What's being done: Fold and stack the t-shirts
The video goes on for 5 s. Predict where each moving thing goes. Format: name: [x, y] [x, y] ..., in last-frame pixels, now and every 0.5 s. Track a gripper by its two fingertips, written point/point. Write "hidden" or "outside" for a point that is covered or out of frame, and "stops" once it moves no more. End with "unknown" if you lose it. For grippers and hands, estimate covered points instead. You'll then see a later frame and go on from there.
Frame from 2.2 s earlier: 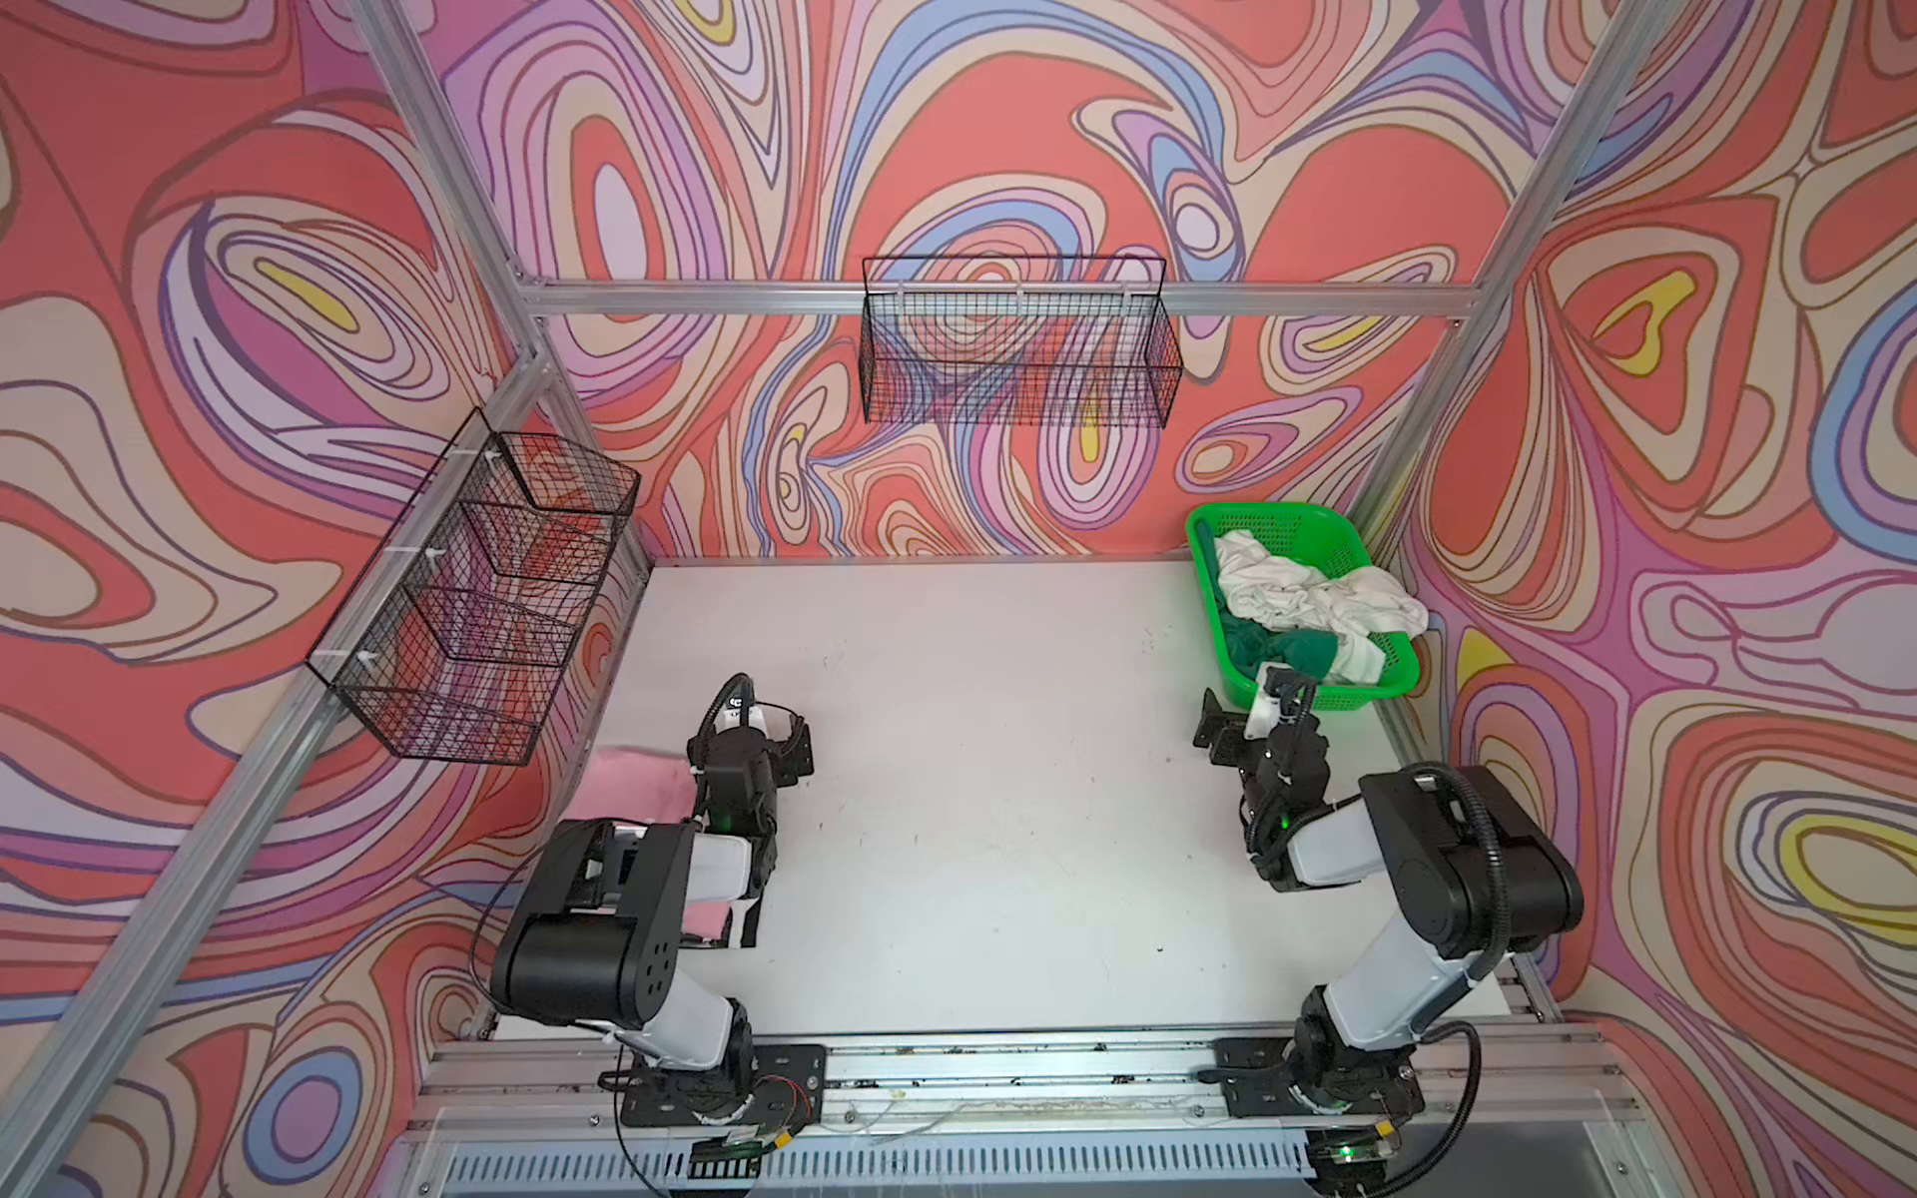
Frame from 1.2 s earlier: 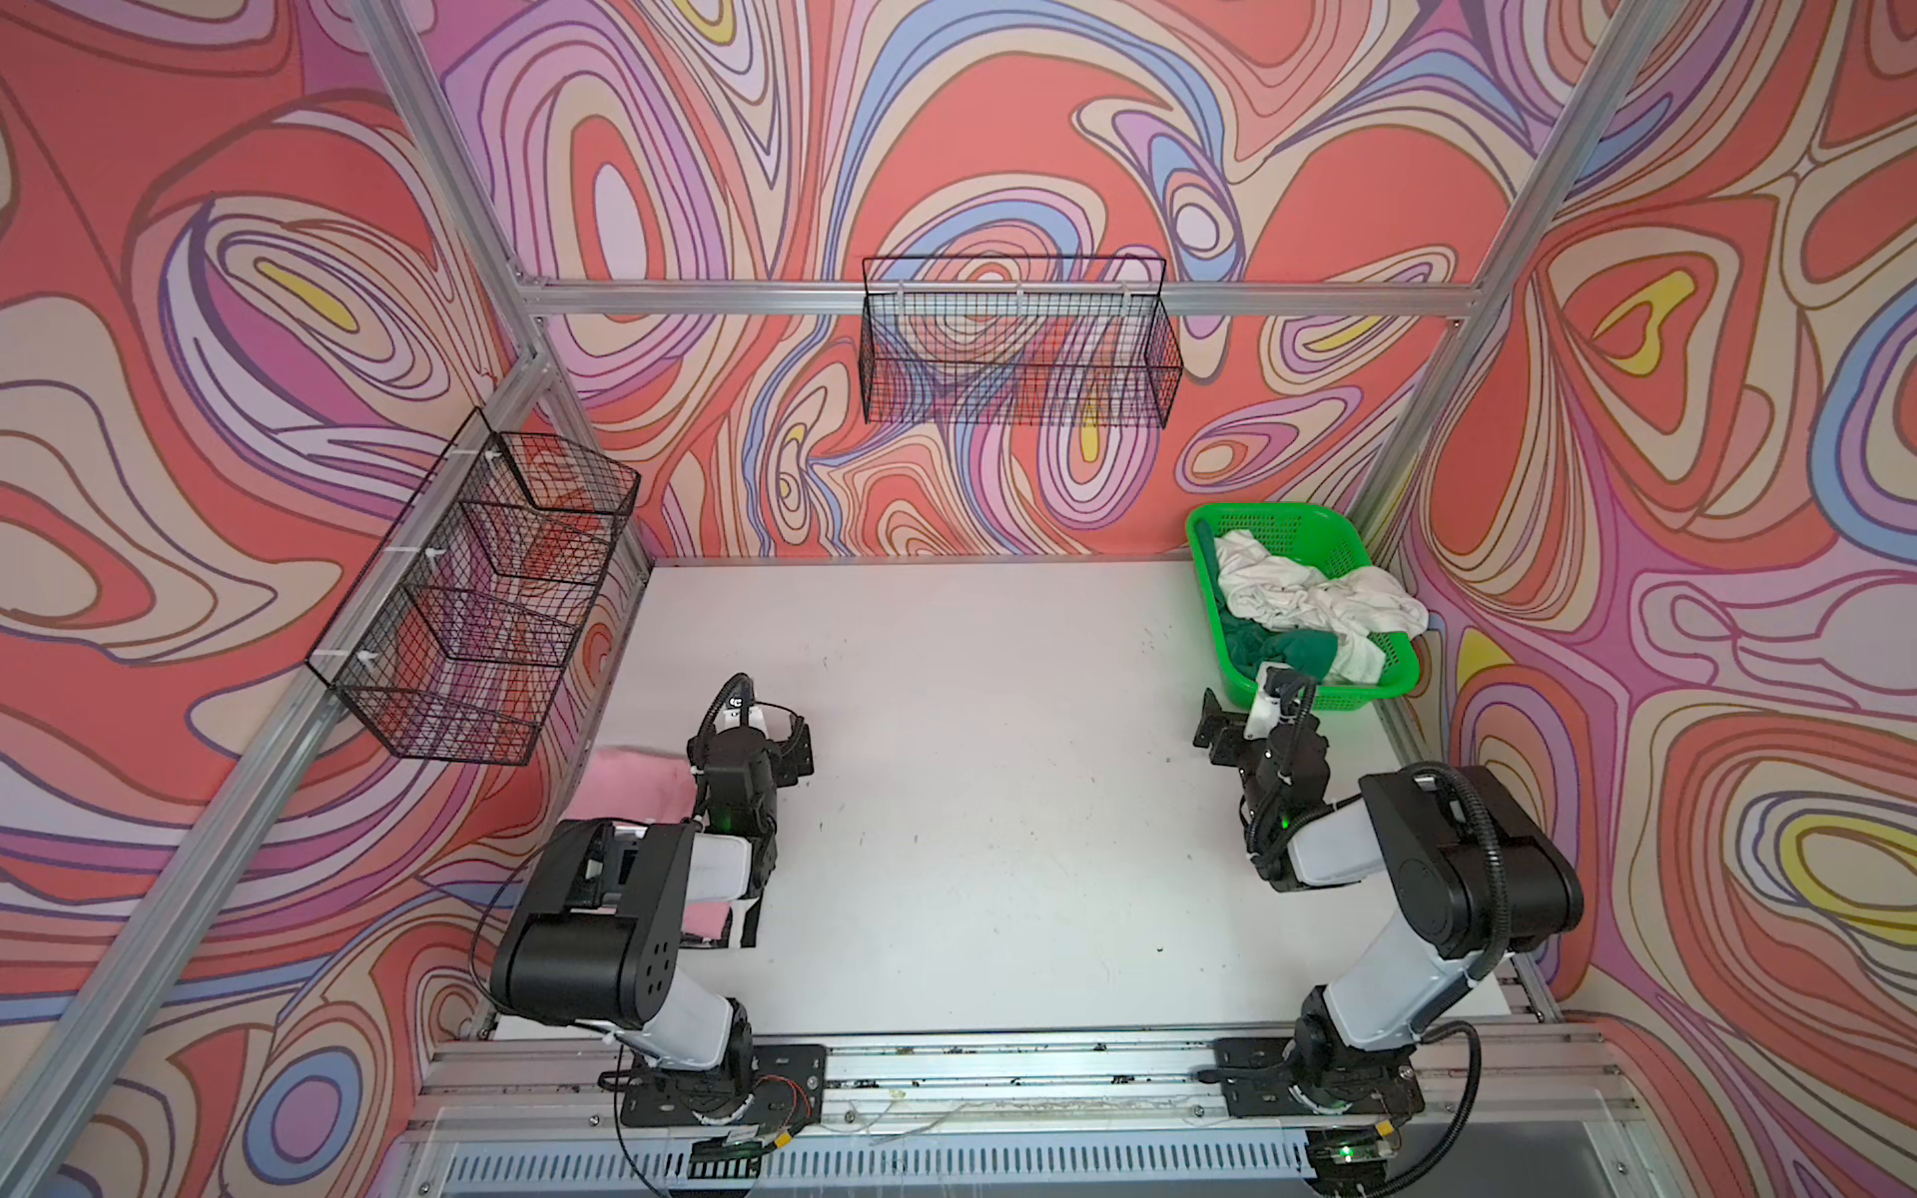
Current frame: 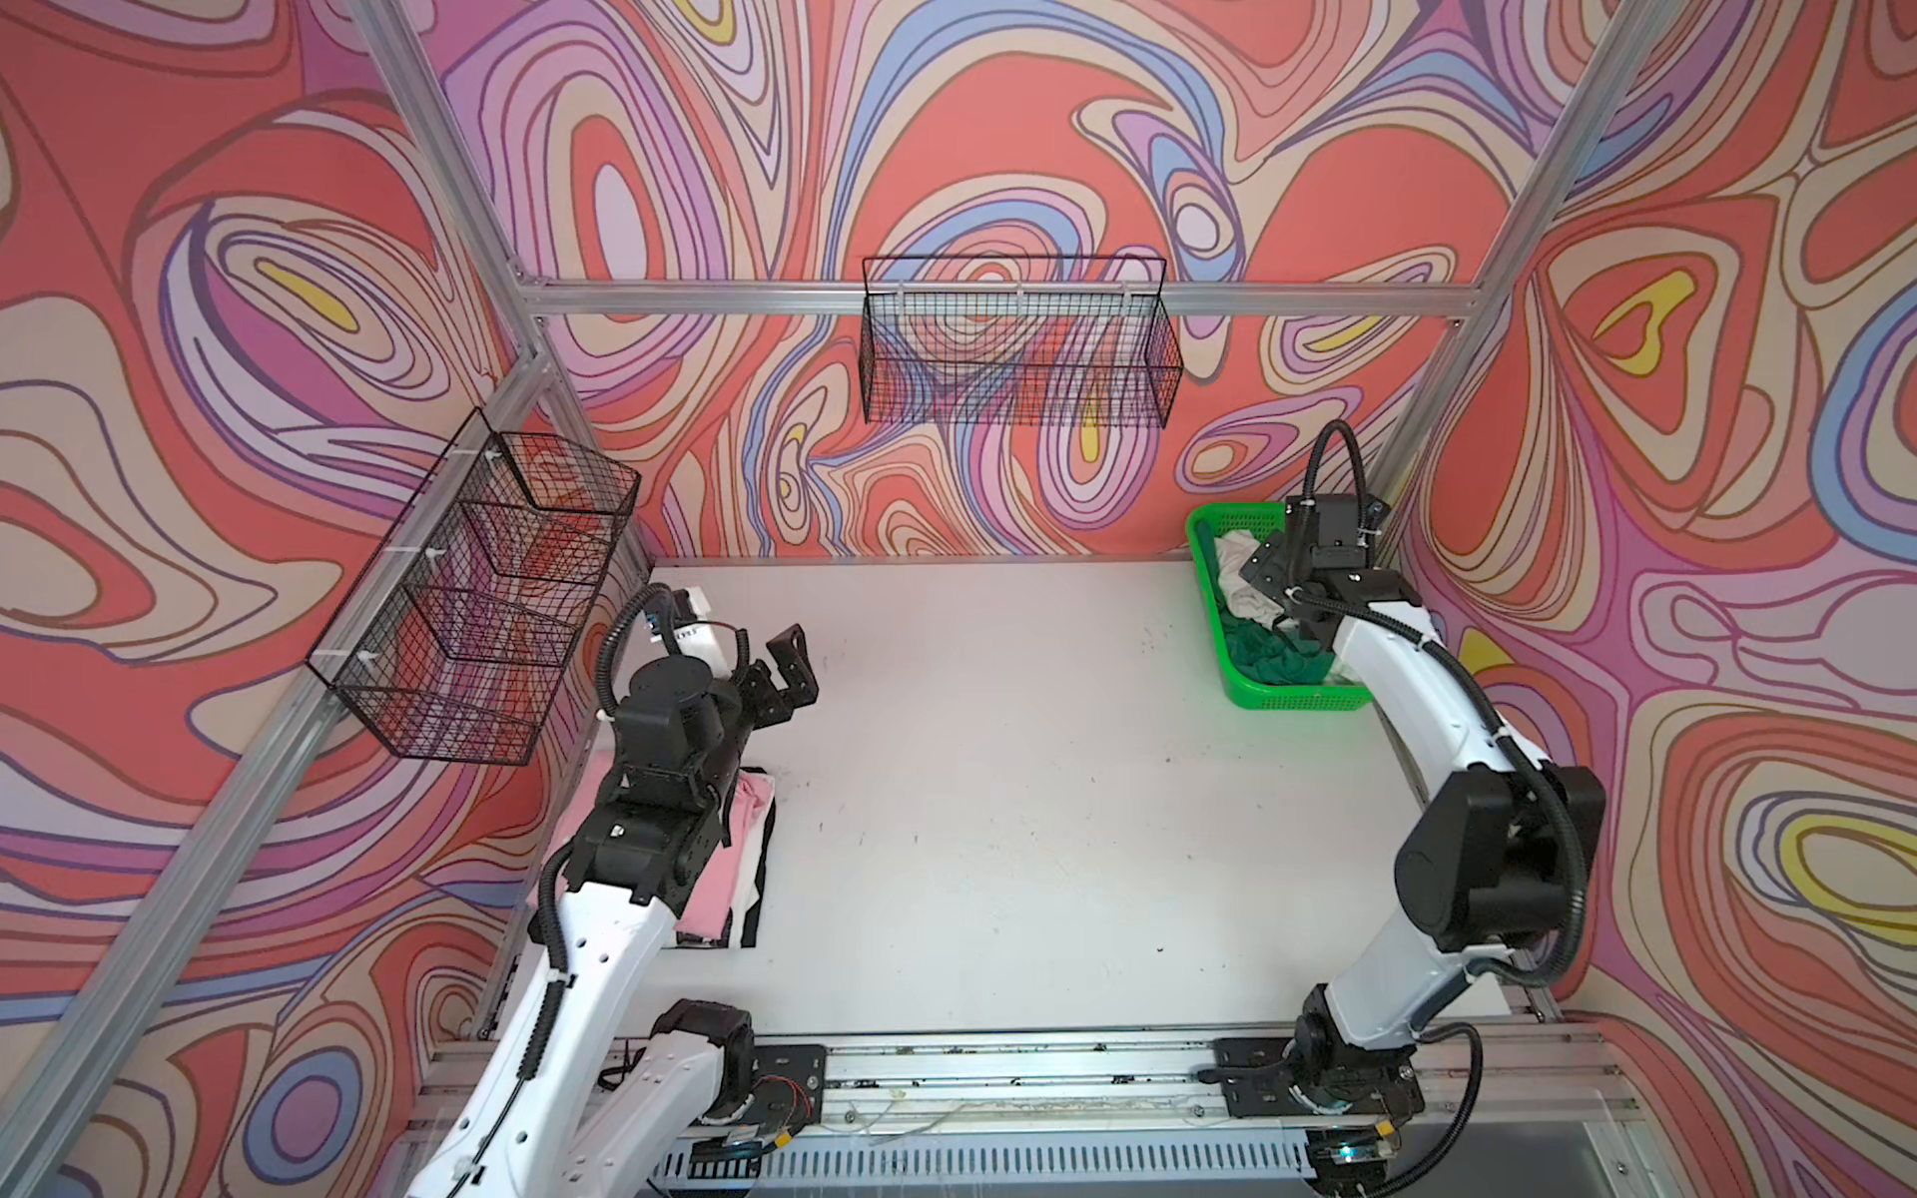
white t-shirt: [1315, 602] [1315, 602] [1315, 602] [1318, 602] [1322, 602] [1322, 598] [1321, 598] [1329, 606] [1281, 561] [1207, 578] [1142, 658]
robot's left gripper: [717, 651]/[797, 628] [722, 785]/[804, 759] [727, 800]/[809, 778] [727, 800]/[809, 778] [728, 801]/[810, 779] [729, 800]/[811, 779] [728, 800]/[810, 779] [730, 801]/[812, 781] [731, 799]/[812, 780] [778, 763]/[851, 765] [876, 762]/[933, 802]
robot's right gripper: [1271, 560]/[1332, 602] [1229, 560]/[1274, 592] [1227, 562]/[1258, 590] [1218, 572]/[1239, 595] [1235, 572]/[1240, 578] [1266, 545]/[1266, 545] [1274, 598]/[1274, 598] [1314, 570]/[1315, 570] [1341, 438]/[1341, 438] [1221, 329]/[1221, 329] [1115, 438]/[1115, 439]

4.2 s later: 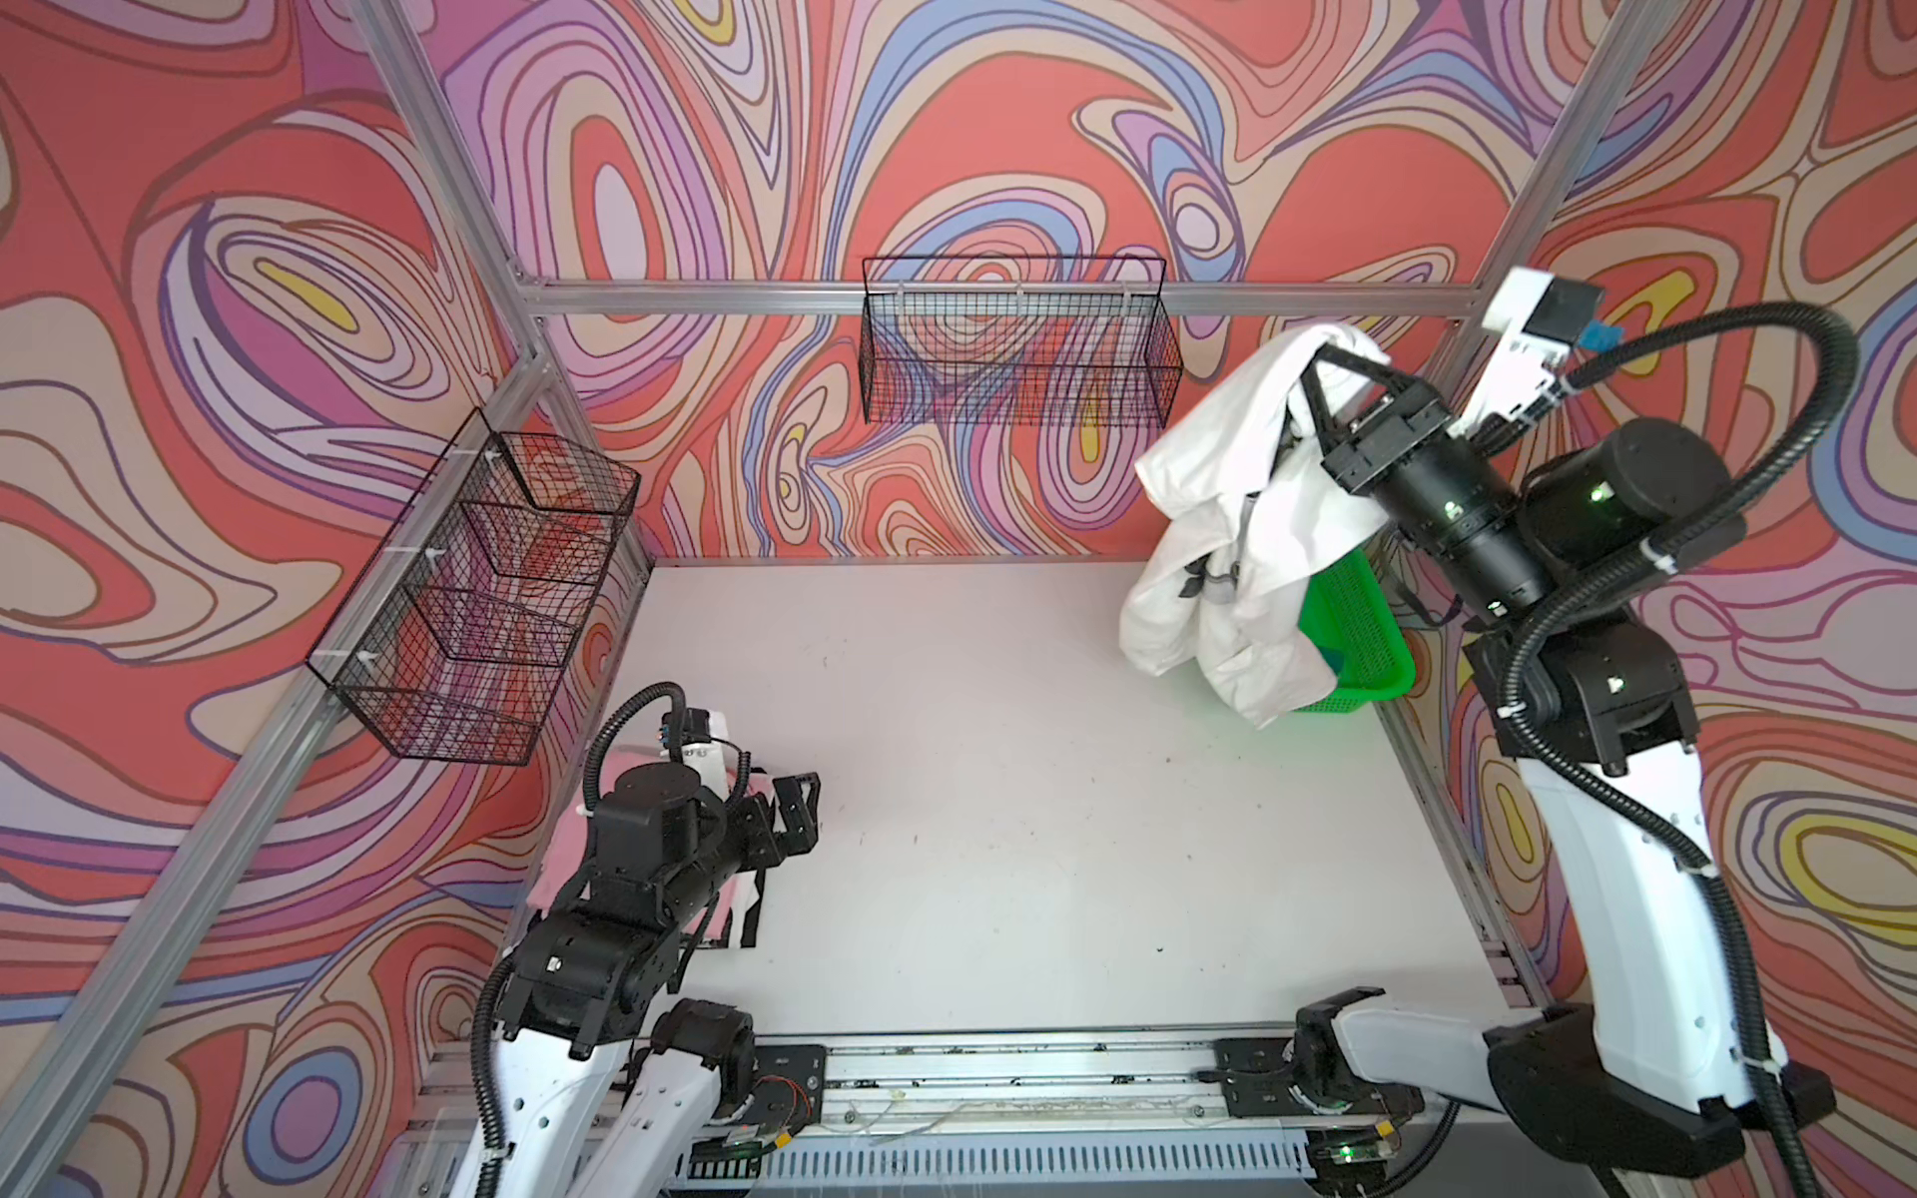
white t-shirt: [1246, 530] [1181, 610] [1116, 691] [1047, 798] [1035, 882] [1036, 893] [1036, 893] [1036, 891] [1030, 859] [1017, 731] [1065, 654]
robot's left gripper: [735, 793]/[816, 777] [826, 757]/[888, 777] [893, 757]/[952, 797] [791, 730]/[873, 740] [757, 750]/[844, 746] [721, 774]/[811, 765] [692, 786]/[784, 770] [693, 786]/[784, 771] [729, 780]/[817, 774] [850, 766]/[921, 794] [926, 779]/[983, 822]
robot's right gripper: [1299, 348]/[1299, 348] [1159, 403]/[1159, 403] [1106, 452]/[1106, 452] [1043, 760]/[1044, 760] [1043, 890]/[1100, 883] [974, 736]/[1039, 721] [942, 772]/[974, 751] [967, 768]/[976, 762] [967, 697]/[967, 697] [1026, 539]/[1026, 539] [1116, 427]/[1116, 427]

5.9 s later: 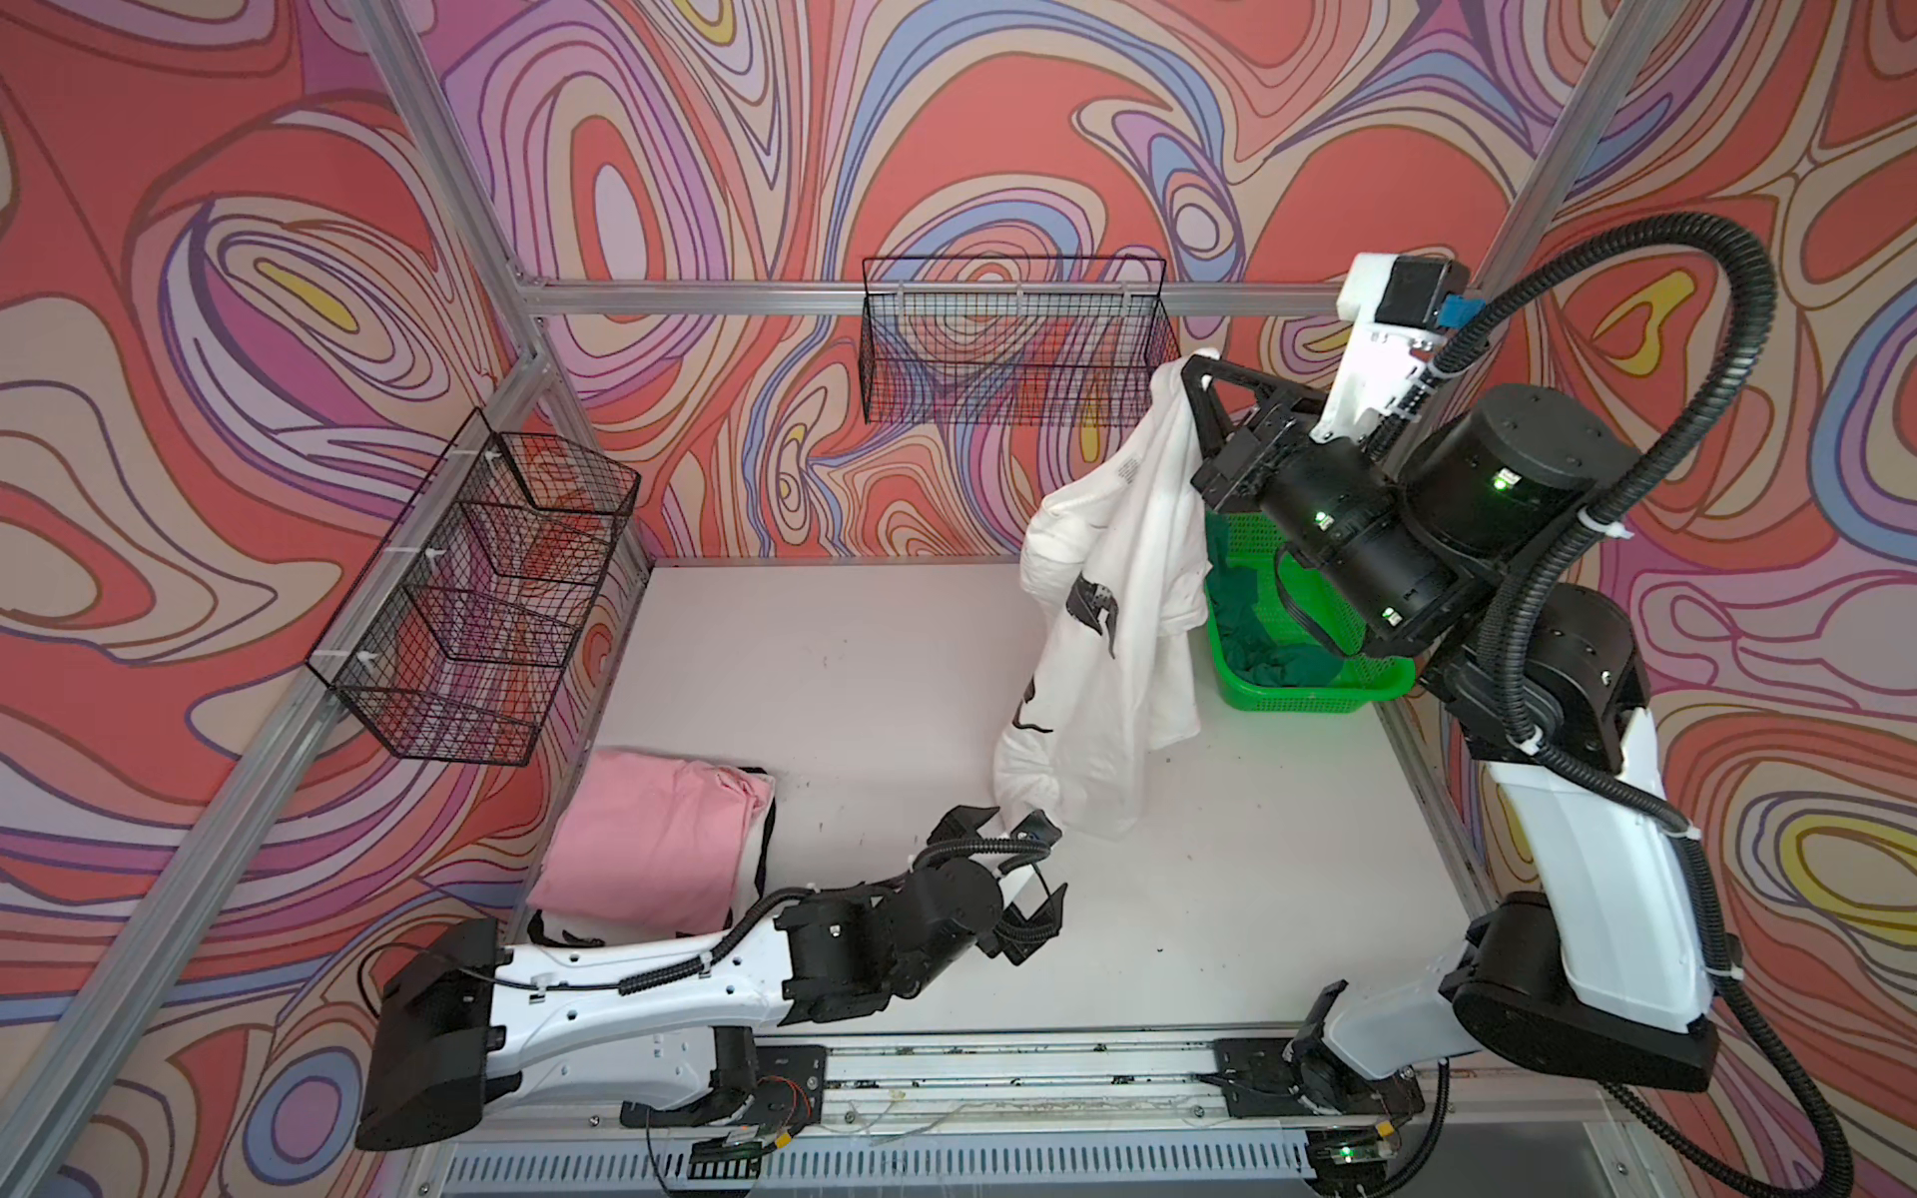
white t-shirt: [1111, 605] [1126, 593] [1134, 586] [1131, 580] [1156, 591] [1181, 633] [1153, 717] [1202, 698] [1167, 748] [1118, 790] [1106, 772]
robot's left gripper: [1004, 810]/[1066, 882] [1047, 766]/[1115, 827] [1123, 766]/[1196, 829] [1125, 724]/[1193, 765] [1139, 728]/[1141, 729] [1086, 746]/[1088, 747] [893, 736]/[895, 737] [845, 750]/[847, 751] [850, 767]/[852, 769] [871, 800]/[872, 801] [898, 730]/[899, 731]
robot's right gripper: [1190, 363]/[1190, 363] [1204, 348]/[1205, 348] [1210, 347]/[1210, 347] [1203, 346]/[1203, 346] [1241, 347]/[1241, 348] [1348, 351]/[1348, 351] [1537, 377]/[1537, 377] [1556, 461]/[1556, 461] [1609, 478]/[1609, 478] [1355, 623]/[1355, 623] [1372, 584]/[1372, 584]

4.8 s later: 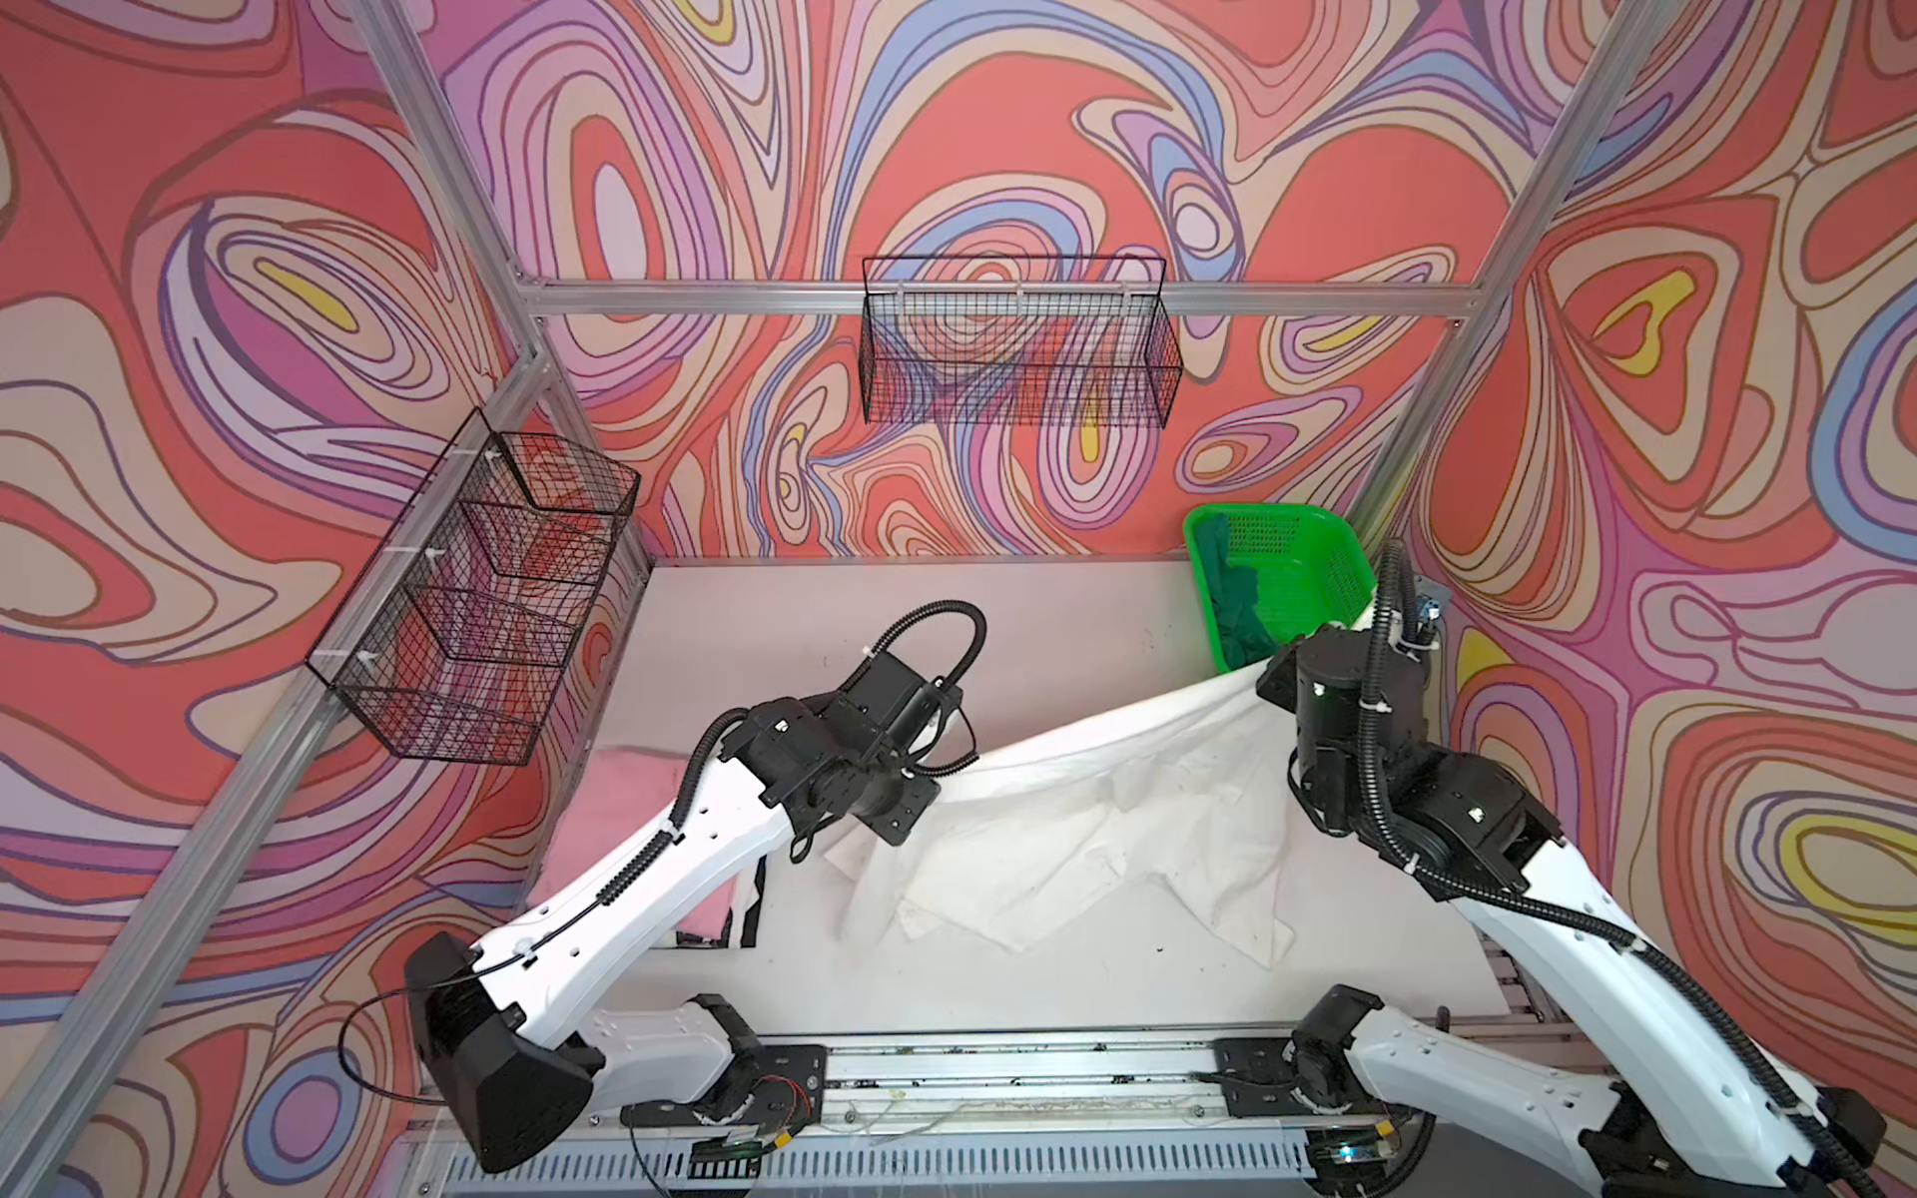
white t-shirt: [1090, 812] [1130, 712] [1095, 802] [1048, 846] [1044, 821] [1030, 788] stops
robot's left gripper: [904, 790]/[905, 791] [819, 685]/[821, 686] [842, 782]/[843, 783] [896, 771]/[897, 772] [905, 714]/[906, 715] [896, 671]/[913, 679] [846, 645]/[922, 654] [839, 777]/[909, 758] [845, 808]/[911, 784] [880, 803]/[947, 792] [889, 798]/[944, 805]
robot's right gripper: [1325, 627]/[1325, 627] [1511, 525]/[1511, 525] [1413, 590]/[1413, 590] [1235, 642]/[1236, 642] [1198, 640]/[1199, 641] [1183, 636]/[1184, 636] [1178, 594]/[1227, 618] [1152, 814]/[1196, 834] [1188, 827]/[1230, 850] [1210, 850]/[1253, 871] [1205, 793]/[1249, 814]

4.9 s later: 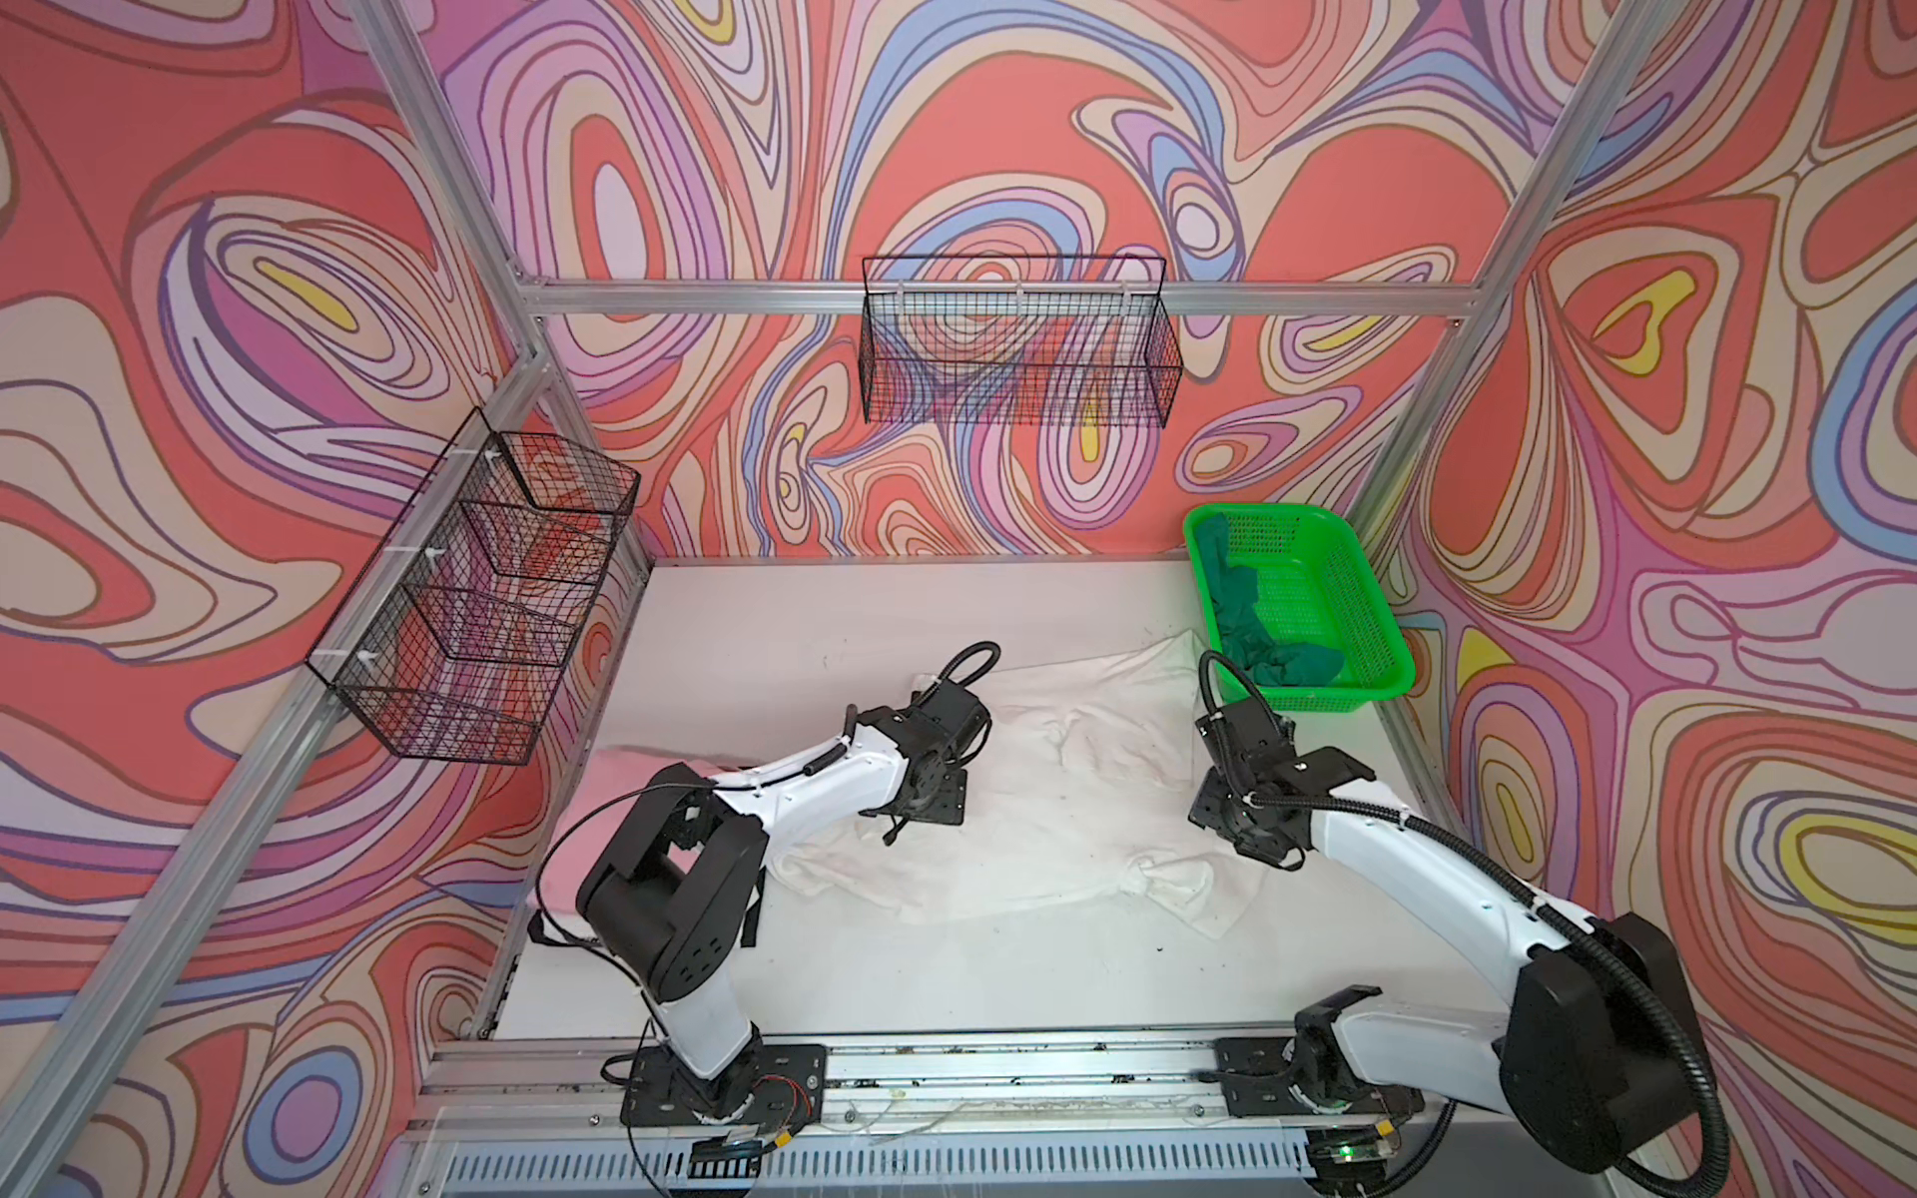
robot's left gripper: [888, 798]/[946, 804] [910, 798]/[926, 802] [900, 746]/[902, 746] [847, 679]/[848, 679] [814, 665]/[819, 663] [806, 673]/[850, 647] [840, 811]/[885, 781] [853, 875]/[897, 845] [829, 773]/[887, 741] [794, 770]/[843, 739] [791, 780]/[835, 748]
robot's right gripper: [1206, 809]/[1250, 829] [1188, 763]/[1229, 782] [1171, 753]/[1210, 770] [1152, 748]/[1188, 764] [1163, 783]/[1198, 798] [1171, 796]/[1208, 813] [1181, 856]/[1219, 873] [1212, 890]/[1250, 909] [1179, 799]/[1215, 816] [1166, 770]/[1199, 785] [1183, 790]/[1209, 803]

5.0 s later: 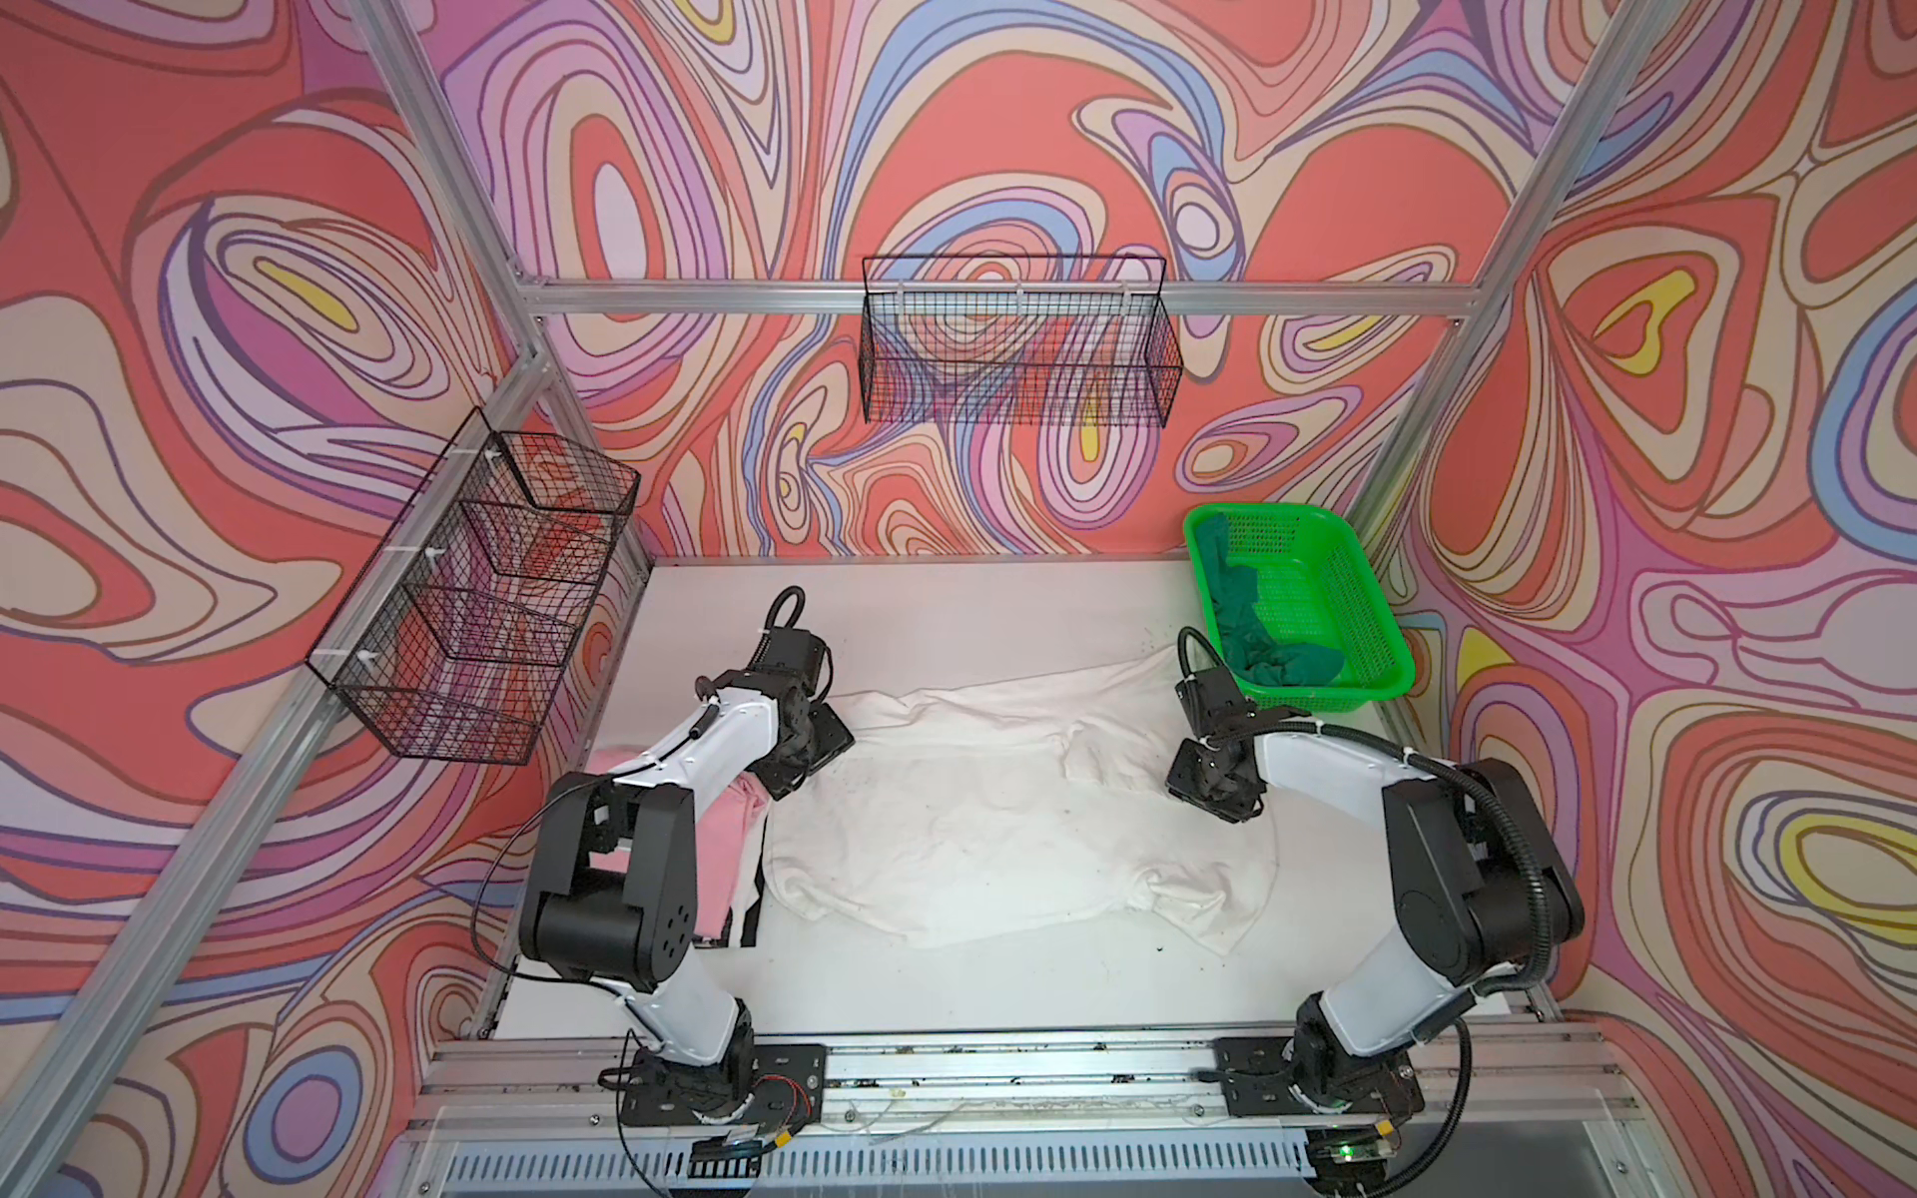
robot's right gripper: [1183, 790]/[1210, 803] [1184, 789]/[1201, 798] [1184, 789]/[1193, 793] [1182, 780]/[1201, 790] [1180, 784]/[1195, 792] [1185, 798]/[1193, 802] [1183, 789]/[1192, 793] [1186, 760]/[1186, 760] [1175, 672]/[1175, 672] [1164, 668]/[1164, 668] [1159, 668]/[1159, 668]

